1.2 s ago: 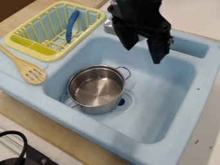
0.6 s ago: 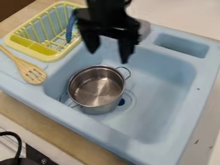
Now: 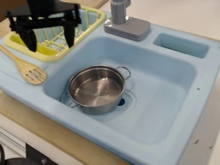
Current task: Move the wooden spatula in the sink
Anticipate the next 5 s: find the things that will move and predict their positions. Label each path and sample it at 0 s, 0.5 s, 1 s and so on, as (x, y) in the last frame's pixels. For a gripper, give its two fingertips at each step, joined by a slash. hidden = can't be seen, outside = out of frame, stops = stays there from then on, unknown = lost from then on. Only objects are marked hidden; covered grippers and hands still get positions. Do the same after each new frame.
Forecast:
slotted wooden spatula: (23, 65) (23, 65) (23, 65) (23, 65) (23, 65) (23, 64) (21, 65) (23, 67) (47, 61) (83, 63) (110, 76)
black robot gripper: (34, 52)/(70, 47) (9, 46)/(44, 35) (0, 52)/(30, 38) (0, 64)/(29, 50) (0, 65)/(24, 51) (8, 60)/(20, 54) (9, 60)/(17, 56) (13, 61)/(21, 58) (36, 52)/(44, 49) (70, 51)/(79, 49) (97, 62)/(106, 59)

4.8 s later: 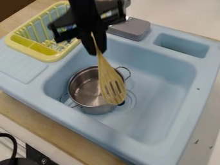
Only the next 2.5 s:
slotted wooden spatula: (107, 69) (112, 84) (110, 88) (106, 89) (102, 87) (100, 85)
black robot gripper: (94, 55)/(103, 53) (100, 69)/(109, 67) (99, 73)/(108, 72) (96, 76)/(104, 74) (86, 77)/(105, 71) (77, 70)/(108, 62)

